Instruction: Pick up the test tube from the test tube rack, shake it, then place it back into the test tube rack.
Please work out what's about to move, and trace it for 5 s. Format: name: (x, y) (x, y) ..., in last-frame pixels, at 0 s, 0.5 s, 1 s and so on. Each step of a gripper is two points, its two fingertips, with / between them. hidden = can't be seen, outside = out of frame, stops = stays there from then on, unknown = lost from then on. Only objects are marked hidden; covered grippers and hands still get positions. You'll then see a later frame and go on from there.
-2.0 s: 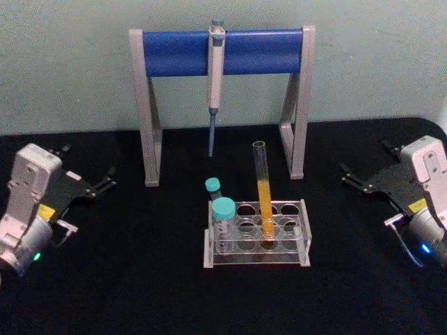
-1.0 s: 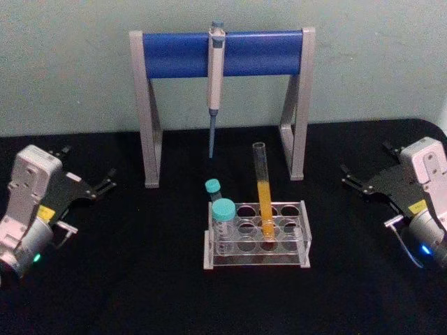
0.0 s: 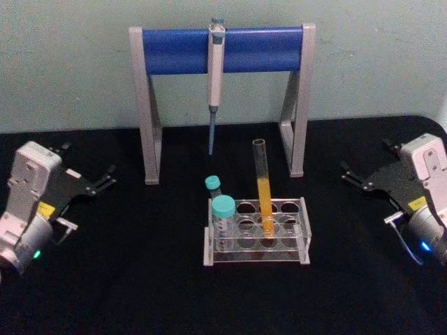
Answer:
right gripper: (343, 163)/(385, 140) (343, 163)/(385, 140) (338, 168)/(380, 145) (324, 180)/(365, 157) (298, 194)/(335, 170) (274, 193)/(309, 168) (251, 192)/(282, 166) (242, 192)/(271, 167) (243, 191)/(270, 169) (248, 188)/(266, 174) (254, 184)/(262, 178)

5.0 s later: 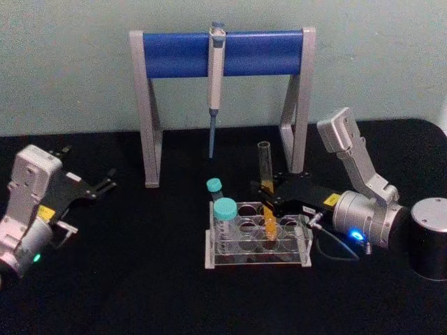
glass test tube with orange liquid: (267, 191) (270, 179) (273, 167) (275, 154) (280, 142) (285, 129) (280, 151) (261, 143) (270, 131) (278, 131) (286, 152)
right gripper: (254, 184)/(262, 178) (256, 171)/(264, 165) (258, 159)/(267, 152) (260, 146)/(270, 139) (265, 134)/(275, 127) (270, 122)/(280, 115) (264, 143)/(274, 135) (245, 134)/(255, 126) (254, 124)/(265, 116) (262, 123)/(272, 116) (270, 144)/(280, 137)

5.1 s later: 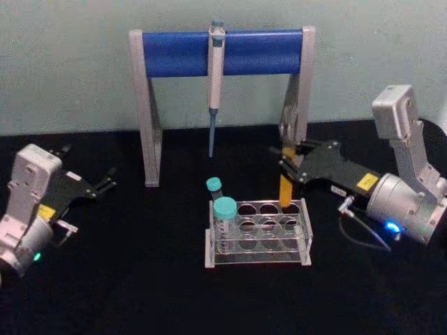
glass test tube with orange liquid: (288, 157) (263, 161) (272, 136) (280, 133) (279, 133) (280, 131) (296, 147) (272, 170) (260, 142) (275, 128) (276, 127)
right gripper: (272, 149)/(282, 142) (246, 154)/(256, 145) (255, 130)/(265, 121) (263, 126)/(274, 117) (262, 126)/(272, 117) (264, 124)/(275, 116) (280, 140)/(290, 132) (256, 163)/(266, 154) (244, 135)/(254, 126) (260, 121)/(270, 114) (260, 120)/(270, 112)

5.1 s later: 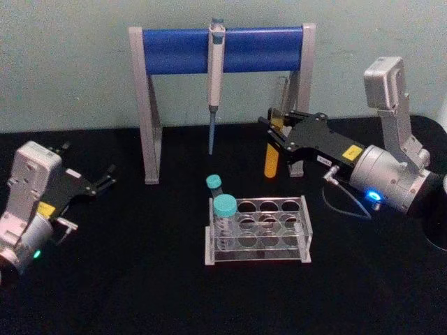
glass test tube with orange liquid: (276, 127) (277, 127) (278, 126) (278, 126) (276, 136) (275, 146) (275, 155) (275, 163) (274, 171) (273, 179) (272, 185)
right gripper: (261, 119)/(270, 112) (261, 119)/(271, 112) (263, 119)/(272, 111) (263, 119)/(272, 111) (261, 128)/(271, 120) (259, 138)/(269, 130) (259, 147)/(269, 139) (259, 155)/(270, 147) (259, 163)/(270, 155) (258, 171)/(268, 163) (258, 178)/(267, 170)

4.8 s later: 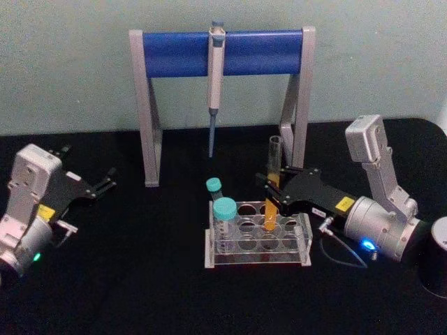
right gripper: (258, 176)/(267, 168) (258, 181)/(267, 173) (255, 185)/(266, 177) (253, 188)/(270, 177) (248, 192)/(273, 173) (245, 196)/(275, 169) (259, 198)/(291, 170) (277, 202)/(311, 176) (291, 206)/(328, 184) (305, 211)/(345, 192) (311, 212)/(352, 194)

